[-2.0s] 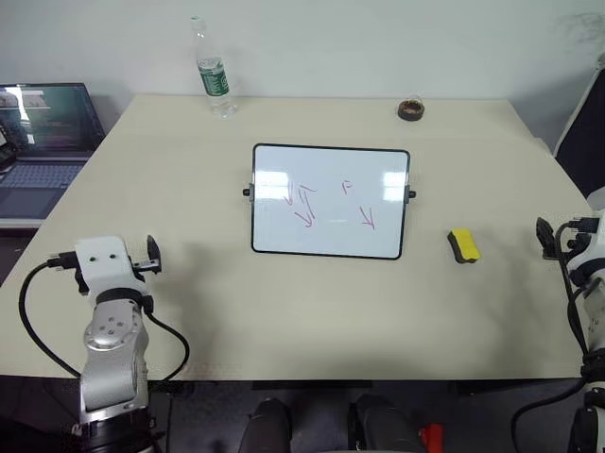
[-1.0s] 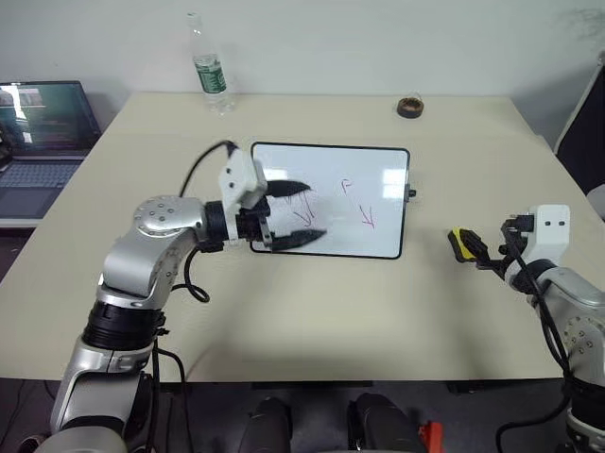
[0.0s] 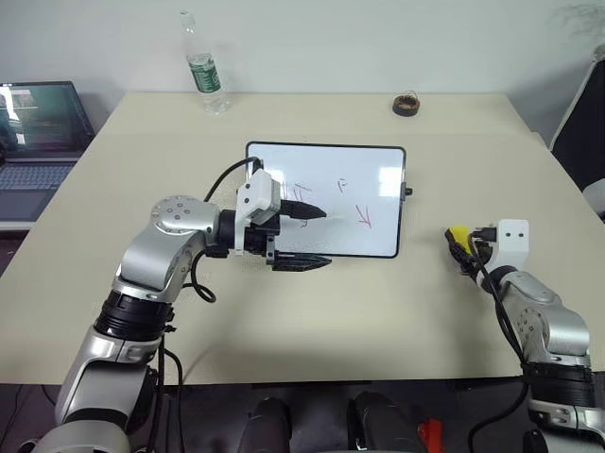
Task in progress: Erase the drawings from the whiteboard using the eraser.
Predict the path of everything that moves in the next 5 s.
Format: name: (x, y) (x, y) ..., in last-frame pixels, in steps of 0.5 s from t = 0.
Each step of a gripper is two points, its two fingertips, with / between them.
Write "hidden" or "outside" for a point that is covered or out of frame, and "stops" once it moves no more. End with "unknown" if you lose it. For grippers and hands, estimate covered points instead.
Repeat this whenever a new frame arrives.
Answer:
yellow and black eraser: (461, 243) (458, 238) (396, 212) (364, 185) (354, 173) (372, 187) (384, 213) (398, 244) (399, 226) (391, 219) (380, 230)
left gripper: (332, 260)/(327, 215) (308, 260)/(289, 221) (290, 248)/(262, 217) (286, 242)/(255, 214) (293, 242)/(262, 212) (293, 245)/(264, 215) (294, 249)/(265, 218) (296, 252)/(268, 220) (302, 257)/(278, 222) (302, 271)/(280, 235) (302, 278)/(280, 241)
right gripper: (449, 243)/(474, 236) (446, 239)/(470, 233) (386, 219)/(404, 205) (357, 193)/(371, 177) (350, 181)/(363, 166) (365, 195)/(380, 181) (375, 221)/(391, 206) (388, 254)/(405, 237) (392, 235)/(406, 217) (384, 228)/(398, 211) (375, 240)/(387, 223)

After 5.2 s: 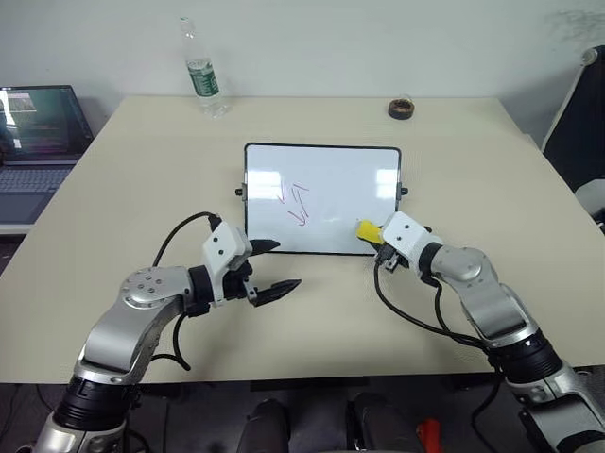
yellow and black eraser: (376, 235) (375, 218) (373, 215) (376, 215) (369, 218) (362, 221) (346, 220) (329, 219) (309, 200) (294, 191) (295, 209)
left gripper: (302, 280)/(281, 243) (303, 280)/(281, 244) (302, 280)/(281, 244) (299, 281)/(277, 245) (270, 263)/(241, 234) (241, 244)/(206, 222) (224, 240)/(185, 220) (224, 238)/(186, 218) (232, 244)/(197, 222) (240, 248)/(208, 224) (242, 250)/(210, 226)
right gripper: (371, 244)/(383, 227) (371, 227)/(383, 211) (369, 224)/(381, 208) (372, 224)/(384, 209) (363, 227)/(375, 211) (354, 231)/(367, 213) (339, 230)/(351, 211) (324, 228)/(335, 210) (305, 210)/(314, 190) (293, 202)/(299, 183) (296, 219)/(298, 199)

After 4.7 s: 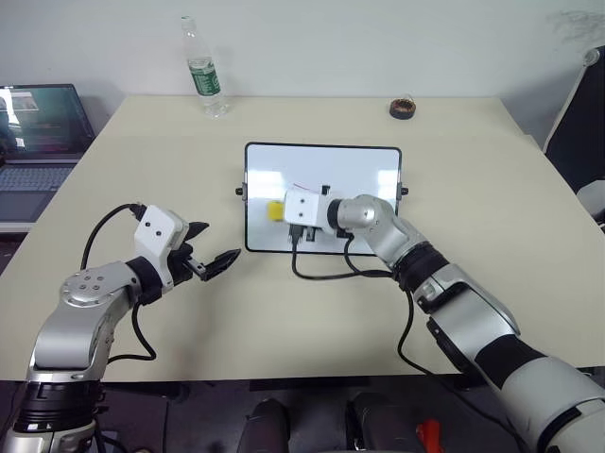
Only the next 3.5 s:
yellow and black eraser: (286, 211) (301, 207) (307, 213) (309, 222) (312, 231) (358, 230) (416, 234) (464, 240)
left gripper: (241, 249)/(210, 225) (243, 251)/(211, 226) (244, 252)/(212, 228) (246, 253)/(214, 230) (248, 255)/(216, 231) (290, 262)/(269, 230) (342, 269)/(332, 229) (385, 276)/(383, 227)
right gripper: (287, 222)/(289, 202) (302, 217)/(304, 197) (306, 223)/(308, 203) (308, 232)/(309, 212) (310, 241)/(310, 221) (354, 238)/(360, 222) (409, 240)/(424, 230) (453, 243)/(477, 238)

